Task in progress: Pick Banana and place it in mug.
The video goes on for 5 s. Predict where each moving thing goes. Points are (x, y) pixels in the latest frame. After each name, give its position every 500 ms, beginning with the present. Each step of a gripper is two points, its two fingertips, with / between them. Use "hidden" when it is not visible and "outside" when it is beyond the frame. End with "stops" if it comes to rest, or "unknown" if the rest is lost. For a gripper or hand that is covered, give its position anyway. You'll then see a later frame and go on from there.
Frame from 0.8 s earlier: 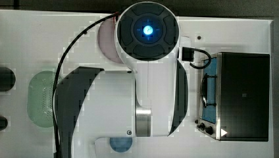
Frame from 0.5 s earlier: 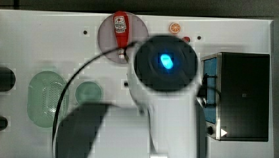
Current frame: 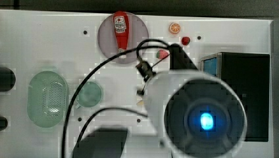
peeled yellow banana: (146, 97) hidden hidden hidden hidden hidden hidden hidden (121, 91) (92, 99) (95, 102)
gripper: (166, 100)/(146, 73) (157, 102)/(144, 85) (154, 100)/(142, 84) (150, 102)/(139, 88) (146, 100)/(139, 92) (149, 96)/(145, 90) (155, 95)/(150, 88) (152, 99)/(146, 91) (105, 103)/(98, 95) (75, 108)/(70, 100) (81, 109)/(77, 101)

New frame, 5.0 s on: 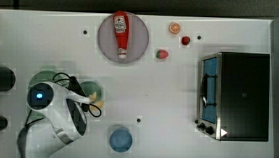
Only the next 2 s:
gripper: (80, 109)/(76, 101) (89, 107)/(83, 94) (86, 103)/(78, 85) (100, 104)/(90, 83) (142, 84)/(127, 56)

